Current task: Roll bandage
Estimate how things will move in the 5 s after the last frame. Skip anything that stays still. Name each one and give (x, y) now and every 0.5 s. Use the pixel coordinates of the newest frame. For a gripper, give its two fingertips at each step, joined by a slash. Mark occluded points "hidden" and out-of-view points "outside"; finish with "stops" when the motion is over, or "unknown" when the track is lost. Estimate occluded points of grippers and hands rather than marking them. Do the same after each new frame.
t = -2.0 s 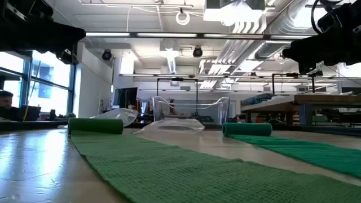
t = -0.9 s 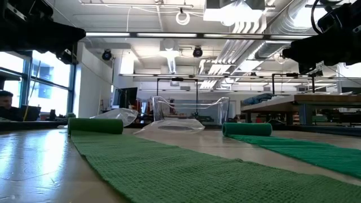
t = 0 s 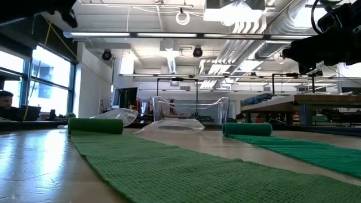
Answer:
light green bandage: (164, 161) (164, 161) (164, 161) (164, 161) (164, 161) (167, 161) (168, 161) (171, 161) (174, 161) (182, 145) (206, 121)
clear plastic wrapper: (171, 126) (171, 126) (171, 126) (171, 126) (171, 126) (171, 126) (171, 126) (174, 126) (177, 125) (180, 126) hidden
robot's left gripper: outside (101, 20)/(92, 15) (83, 92)/(72, 95) (64, 109)/(59, 117) (73, 115)/(71, 123) (79, 123)/(78, 130) (82, 118)/(80, 125) (94, 115)/(91, 123) (101, 121)/(101, 123) (129, 60)/(129, 60) outside

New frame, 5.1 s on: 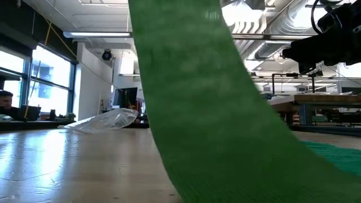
light green bandage: (212, 116) (213, 120) (195, 131) (175, 134) (173, 137) (175, 140) (183, 128) (201, 66) (135, 16) (169, 63) (229, 73)
robot's left gripper: outside outside outside outside (112, 25)/(112, 24) (113, 30)/(113, 29) (118, 36)/(118, 36) (110, 43)/(111, 42) (99, 27)/(99, 27) outside outside
robot's right gripper: (289, 54)/(282, 60) (289, 54)/(282, 60) (299, 15)/(288, 27) outside/(291, 2) outside/(307, 28) outside/(295, 175) outside outside outside outside outside

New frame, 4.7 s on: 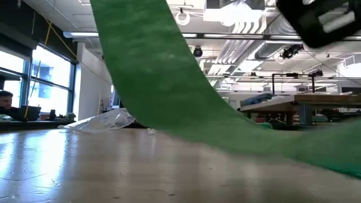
light green bandage: (186, 96) (258, 58) (314, 29) (307, 32) (308, 22) hidden hidden (111, 65) (96, 65) (196, 62) (281, 69)

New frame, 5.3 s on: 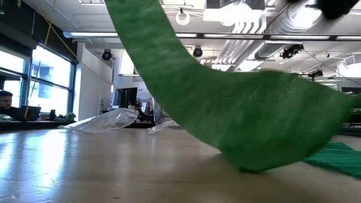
light green bandage: (226, 99) (165, 89) (149, 86) (145, 85) (226, 70) (172, 38) (120, 51) (110, 70) (107, 73) (127, 46) (109, 51)
robot's left gripper: outside outside outside outside (106, 8)/(106, 8) (113, 48)/(113, 48) (83, 89)/(83, 89) (55, 117)/(54, 118) (40, 117)/(40, 117) (93, 82)/(93, 82) (82, 48)/(82, 47)
robot's right gripper: outside/(306, 75) (264, 135)/(237, 125) (204, 162)/(192, 153) (212, 178)/(212, 178) outside outside outside outside outside outside outside

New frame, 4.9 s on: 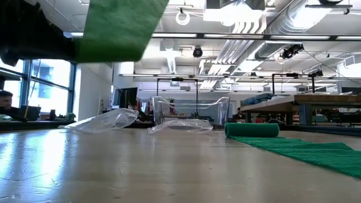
light green bandage: (118, 29) (93, 91) (109, 86) (141, 90) (164, 55) (158, 56) (142, 79) (209, 61) (215, 65) (160, 90) (127, 104)
robot's left gripper: (84, 52)/(84, 52) (80, 44)/(80, 44) outside outside outside outside outside outside outside outside outside
robot's right gripper: outside outside outside outside outside outside outside outside outside (351, 121)/(276, 111) (330, 189)/(290, 177)

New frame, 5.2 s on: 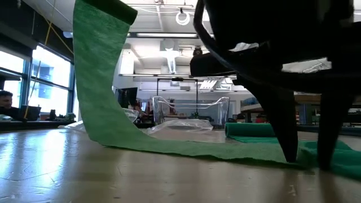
light green bandage: (127, 104) (125, 104) (123, 104) (122, 105) (121, 105) (119, 107) (118, 116) (116, 125) (118, 127) (129, 87) (141, 28)
robot's left gripper: outside outside outside outside outside outside outside outside outside (90, 23)/(90, 23) (84, 56)/(84, 56)
robot's right gripper: (308, 190)/(288, 183) (307, 189)/(300, 187) (322, 198)/(271, 180) (287, 184)/(278, 180) (307, 184)/(257, 169) (266, 188)/(252, 183) (139, 153)/(138, 152) (213, 142)/(171, 134) outside outside outside

